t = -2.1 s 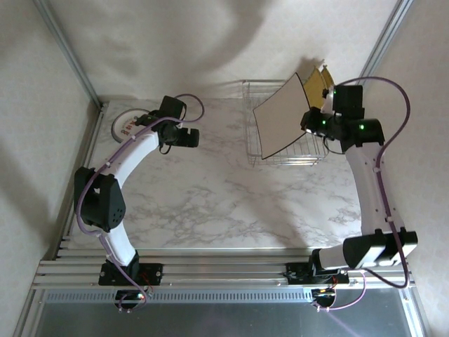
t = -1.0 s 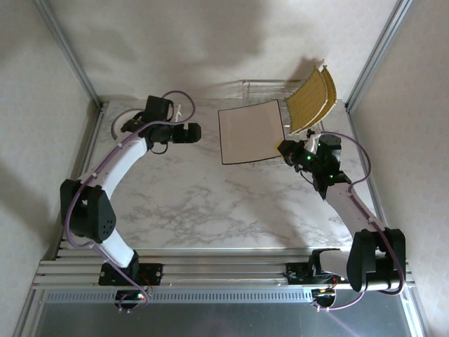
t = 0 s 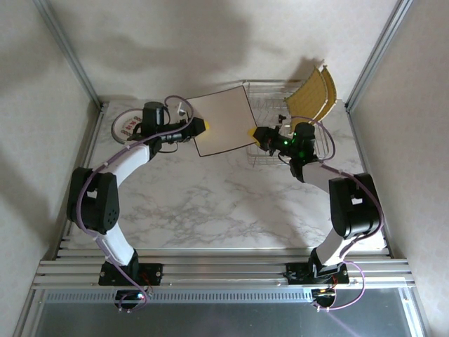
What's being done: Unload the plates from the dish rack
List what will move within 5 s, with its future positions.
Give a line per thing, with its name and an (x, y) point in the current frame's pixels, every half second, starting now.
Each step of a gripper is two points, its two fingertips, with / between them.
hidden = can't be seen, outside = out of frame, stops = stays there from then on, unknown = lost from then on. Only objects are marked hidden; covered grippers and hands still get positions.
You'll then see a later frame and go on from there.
white square plate with dark rim: (222, 121) (220, 122) (219, 123) (204, 120) (178, 122) (178, 129) (186, 124) (187, 123) (187, 126) (187, 130) (187, 132)
robot's left gripper: (203, 130)/(209, 127) (203, 127)/(204, 126) (203, 127)/(204, 126) (190, 128)/(191, 127) (168, 136)/(169, 134) (171, 141)/(172, 139) (186, 136)/(186, 134) (187, 136)/(187, 134) (187, 139)/(187, 138) (188, 142)/(188, 141) (188, 147)/(189, 137)
robot's right gripper: (249, 132)/(249, 133) (248, 130)/(248, 131) (243, 117)/(252, 129) (264, 120)/(286, 128) (280, 120)/(307, 123) (281, 125)/(308, 125) (278, 128)/(305, 127) (277, 121)/(303, 120) stops

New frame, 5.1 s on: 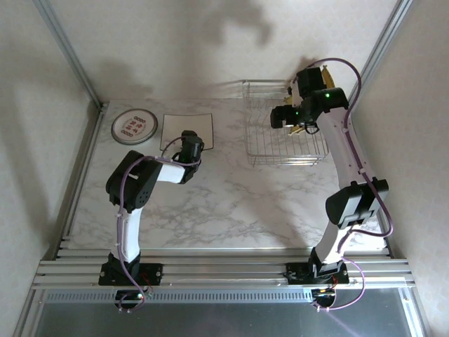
robot's left gripper: (187, 148)/(189, 134) (186, 154)/(191, 133) (188, 155)/(196, 134) (180, 119)/(202, 108) (171, 118)/(197, 120) (166, 119)/(191, 121) (164, 118)/(188, 120) (163, 118)/(188, 119) (164, 120)/(189, 121) stops
robot's right gripper: (277, 122)/(304, 122) (279, 125)/(305, 125) (282, 129)/(309, 128) (293, 124)/(321, 126) (309, 99)/(336, 101) (306, 98)/(331, 100) (306, 99)/(330, 101) (306, 99)/(325, 101) (312, 96)/(323, 98) (317, 96)/(319, 97) (321, 98)/(323, 99)

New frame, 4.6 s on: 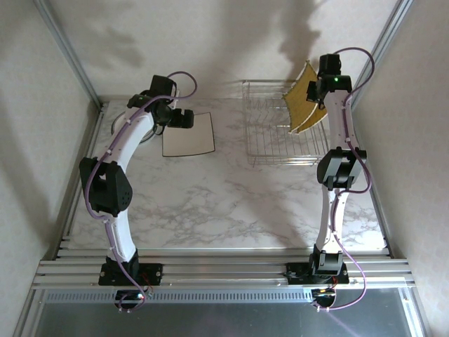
square bamboo plate: (302, 98) (310, 99) (307, 110) (279, 124) (257, 123) (247, 120) (239, 118) (234, 118) (233, 115) (211, 113) (184, 111)
robot's left gripper: (164, 120)/(188, 121) (164, 125)/(188, 127) (164, 134)/(188, 135) (172, 136)/(196, 138) (176, 136)/(201, 138) (186, 126)/(206, 125) (206, 126)/(217, 122) (212, 123)/(217, 120) (214, 121)/(215, 120) (208, 124)/(208, 123) (175, 120)/(175, 119)
robot's right gripper: (317, 97)/(319, 97) (324, 98)/(326, 99) (330, 109)/(333, 109) (304, 138)/(306, 139) (283, 139)/(284, 140) (279, 136)/(280, 138) (270, 131)/(270, 133) (264, 130)/(265, 131) (262, 126)/(262, 128) (265, 110)/(279, 122) (288, 126)/(313, 131)

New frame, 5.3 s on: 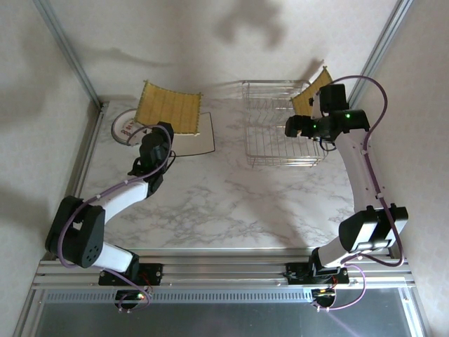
square bamboo plate: (168, 110) (175, 126) (181, 126) (186, 126) (188, 129) (188, 132) stops
robot's left gripper: (165, 124)/(165, 122) (174, 137)/(174, 135) (180, 136)/(180, 135) (185, 136)/(186, 135) (187, 141)/(187, 139) (184, 144)/(184, 141) (186, 149)/(190, 135) (187, 156)/(195, 136) (186, 160)/(197, 141) (184, 161)/(198, 144) (169, 139)/(195, 133)
robot's right gripper: (291, 130)/(317, 134) (294, 132)/(321, 134) (294, 135)/(321, 136) (294, 135)/(320, 136) (293, 136)/(319, 137) (292, 137)/(318, 138) (291, 137)/(317, 138) (290, 137)/(316, 139) (290, 137)/(315, 140) (293, 135)/(319, 139) (310, 126)/(337, 130)

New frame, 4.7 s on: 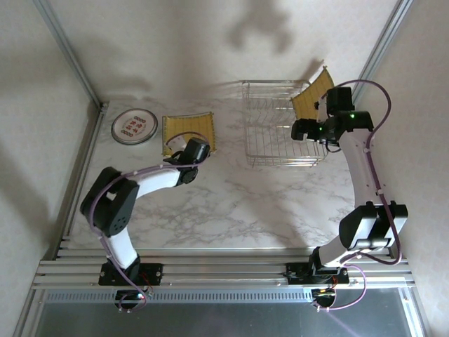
square bamboo plate: (314, 101) (314, 101) (314, 101) (314, 101) (316, 101) (319, 102) (311, 104) (286, 110) (262, 117) (251, 116) (240, 114)
robot's left gripper: (180, 161)/(199, 147) (154, 120)/(181, 117) (152, 122)/(177, 123) (151, 122)/(177, 124) (150, 123)/(176, 124) (150, 124)/(176, 125) (148, 131)/(173, 131) (155, 134)/(181, 134) (171, 130)/(196, 130) (199, 125)/(215, 123) (213, 122)/(220, 120)
robot's right gripper: (297, 134)/(323, 138) (316, 119)/(342, 124) (320, 108)/(342, 113) (321, 99)/(335, 102) (331, 101)/(332, 101) (330, 104)/(332, 104) (338, 101)/(341, 102) (307, 132)/(309, 133) (288, 137)/(289, 138) (284, 134)/(284, 136) (274, 128)/(274, 130)

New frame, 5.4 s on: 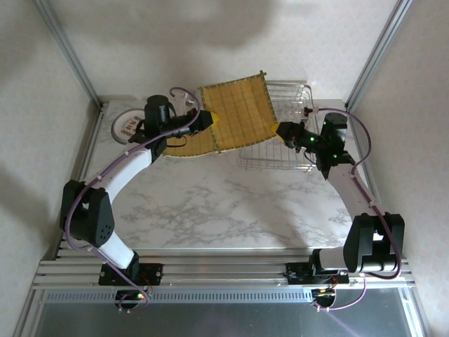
square bamboo plate: (239, 113) (234, 115) (211, 107) (181, 108) (183, 116) (185, 124) (186, 129) (188, 131) stops
robot's left gripper: (218, 119)/(218, 119) (213, 120)/(213, 120) (193, 116)/(194, 115) (170, 123)/(170, 122) (177, 134)/(177, 133) (183, 139)/(183, 138) (185, 141)/(185, 140) (186, 146)/(186, 144) (185, 155)/(190, 138) (185, 156)/(195, 137) (185, 161)/(198, 143)
robot's right gripper: (272, 128)/(272, 130) (270, 111)/(279, 123) (303, 121)/(329, 130) (311, 141)/(339, 145) (309, 141)/(336, 145) (307, 141)/(334, 145) stops

